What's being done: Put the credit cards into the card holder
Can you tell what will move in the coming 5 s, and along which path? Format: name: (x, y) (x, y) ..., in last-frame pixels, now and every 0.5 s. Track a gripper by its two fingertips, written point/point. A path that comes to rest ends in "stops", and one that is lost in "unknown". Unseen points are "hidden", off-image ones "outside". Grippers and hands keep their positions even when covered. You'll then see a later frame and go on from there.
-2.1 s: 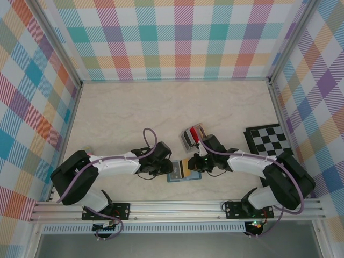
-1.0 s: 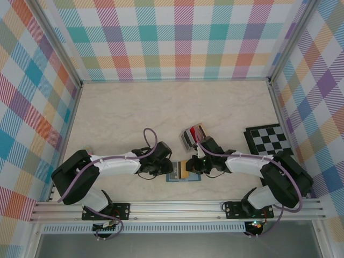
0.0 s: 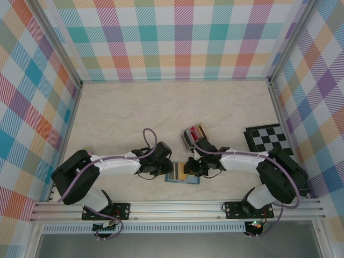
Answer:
robot's right gripper: (184, 173)/(186, 174) (180, 172)/(182, 173) (180, 170)/(182, 171) (180, 170)/(182, 171) (178, 171)/(179, 171) (182, 170)/(184, 171) (180, 172)/(181, 172) (185, 170)/(188, 170) (194, 170)/(197, 170) (185, 165)/(186, 165) (181, 172)/(182, 172)

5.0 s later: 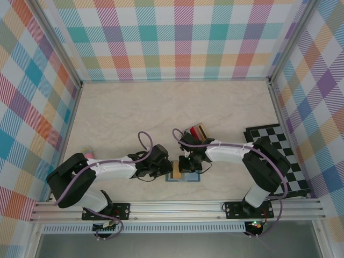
black card: hidden hidden hidden hidden hidden hidden hidden (192, 133) (190, 134) (188, 133) (183, 141)
robot's left gripper: (165, 170)/(170, 169) (162, 171)/(170, 168) (155, 162)/(164, 157) (157, 157)/(167, 150) (156, 156)/(166, 149) (156, 156)/(166, 149) (155, 157)/(165, 150) (163, 151)/(171, 145) (179, 140)/(183, 134) (183, 136)/(184, 133) (183, 133)/(183, 133)
robot's right gripper: (181, 172)/(182, 172) (183, 166)/(186, 166) (189, 139)/(196, 137) (186, 139)/(193, 135) (188, 138)/(194, 134) (191, 136)/(193, 134) (190, 134)/(191, 133) (195, 129)/(195, 129) (194, 133)/(194, 133) (192, 131)/(192, 131) (192, 133)/(193, 134)

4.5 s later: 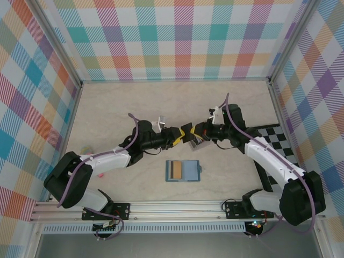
black card: (188, 133) (183, 141) (179, 154) (178, 167) (179, 168) (180, 167) (181, 168) (180, 168) (182, 169) (184, 169) (188, 170)
robot's left gripper: (182, 136)/(184, 133) (183, 133)/(183, 133) (173, 155)/(173, 155) (175, 166)/(175, 166) (176, 167)/(176, 167) (177, 166)/(177, 166) (177, 168)/(177, 168) (176, 167)/(176, 167) (177, 169)/(177, 169) (181, 169)/(181, 169) (185, 169)/(185, 169)
robot's right gripper: (192, 131)/(192, 131) (192, 132)/(193, 134) (194, 153)/(204, 156) (194, 167)/(206, 168) (197, 169)/(204, 169) (198, 168)/(203, 168) stops

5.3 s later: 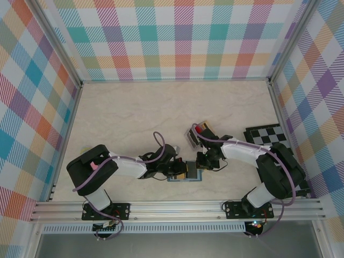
robot's left gripper: (187, 170)/(187, 170) (183, 171)/(186, 170) (184, 170)/(186, 170) (177, 159)/(182, 158) (183, 142)/(189, 138) (186, 142)/(192, 138) (187, 140)/(190, 138) stops
robot's right gripper: (198, 168)/(201, 168) (198, 168)/(202, 168) (199, 167)/(203, 168) (205, 146)/(211, 147) (203, 136)/(208, 135) (201, 135)/(207, 135) (199, 133)/(205, 132) (198, 135)/(204, 133) (199, 134)/(204, 132) (199, 133)/(204, 131) (200, 132)/(202, 131)

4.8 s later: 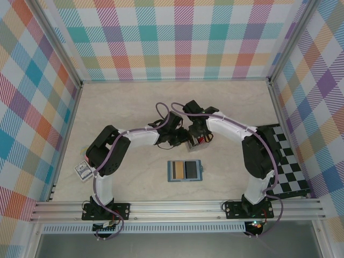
red card with gold lettering: (198, 137) (198, 137) (198, 137) (197, 138) (195, 138) (194, 133) (192, 129) (190, 126) stops
red card with black stripe: hidden hidden (197, 137) (196, 138) (195, 138) (193, 133) (192, 129) (190, 126) stops
robot's left gripper: (185, 140)/(189, 138) (185, 140)/(189, 139) (185, 141)/(188, 139) (185, 141)/(188, 139) (185, 141)/(188, 139) (184, 141)/(188, 139) (178, 136)/(186, 131) (186, 128)/(190, 121) (189, 126)/(189, 125) stops
robot's right gripper: (200, 132)/(204, 131) (201, 132)/(201, 132) (200, 131)/(200, 131) (197, 135)/(197, 135) (195, 137)/(197, 137) (198, 131)/(199, 131) (203, 129)/(203, 129) (192, 127)/(192, 127) (191, 126)/(192, 126) (190, 126)/(191, 127) (194, 124)/(195, 126)

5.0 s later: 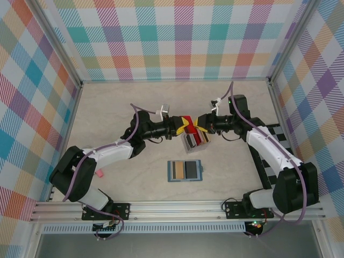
red card with gold lettering: (189, 125) (189, 124) (190, 125) (190, 125) (190, 126) (189, 128) (184, 134) (179, 140) (179, 142) (180, 143) (185, 136)
red card with black stripe: (189, 125) (190, 123) (190, 124) (190, 123) (192, 122) (195, 121) (199, 126) (197, 134) (197, 137) stops
robot's left gripper: (188, 125)/(189, 123) (189, 124)/(189, 123) (189, 124)/(189, 123) (189, 125)/(190, 123) (189, 125)/(190, 123) (189, 126)/(189, 125) (184, 131)/(184, 131) (177, 140)/(177, 140) (177, 141)/(177, 141) (178, 142)/(178, 142) (183, 137)/(183, 137)
robot's right gripper: (194, 124)/(195, 126) (192, 123)/(195, 126) (190, 126)/(192, 129) (192, 125)/(194, 127) (194, 124)/(195, 125) (196, 122)/(198, 123) (203, 125)/(204, 125) (198, 134)/(198, 134) (198, 133)/(199, 133) (197, 134)/(202, 133) (192, 133)/(197, 134)

